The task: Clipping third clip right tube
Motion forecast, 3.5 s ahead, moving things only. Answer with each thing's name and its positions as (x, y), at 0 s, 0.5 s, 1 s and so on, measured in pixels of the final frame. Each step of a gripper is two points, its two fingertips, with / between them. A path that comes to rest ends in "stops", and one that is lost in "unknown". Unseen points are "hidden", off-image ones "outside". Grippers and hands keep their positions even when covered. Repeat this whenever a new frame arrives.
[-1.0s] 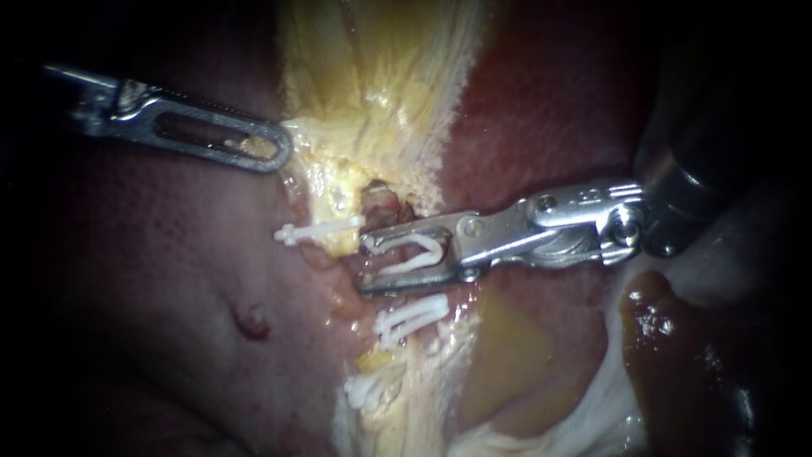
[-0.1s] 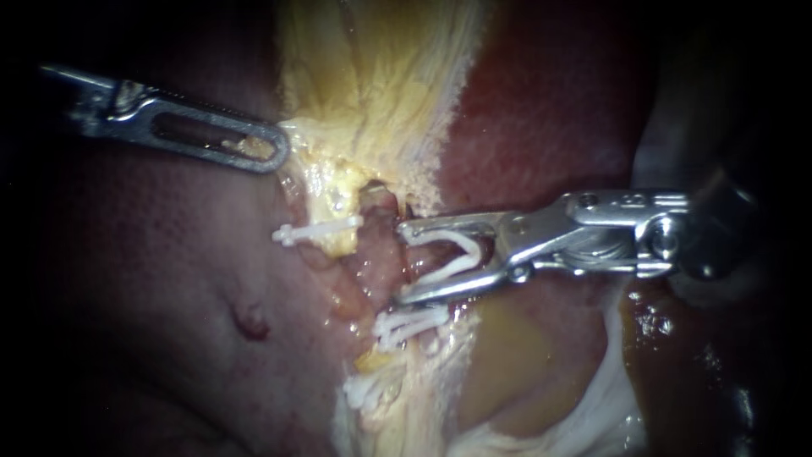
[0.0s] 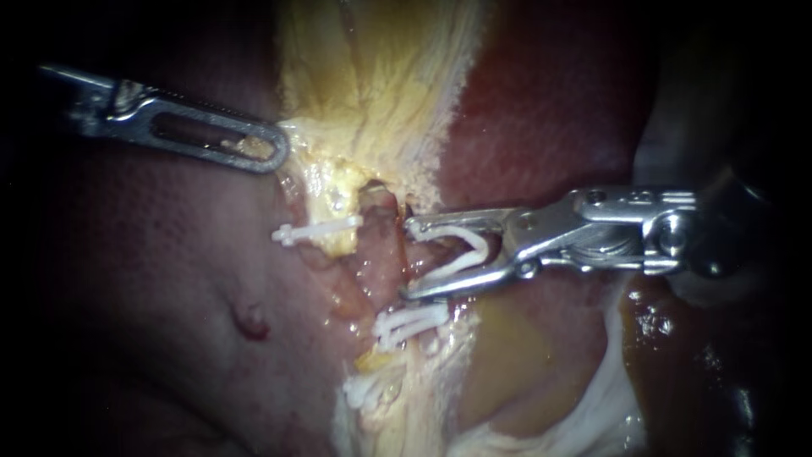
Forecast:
white surgical clip: (448, 256) (452, 244) (423, 252) (417, 261) (412, 269) (414, 270) (418, 264) (412, 258)
right gripper (clip applier): (406, 223)/(401, 296) (413, 211)/(410, 277) (381, 222)/(382, 287) (372, 232)/(376, 299) (363, 242)/(370, 311) (362, 245)/(371, 310) (365, 244)/(372, 297) (359, 251)/(360, 270)

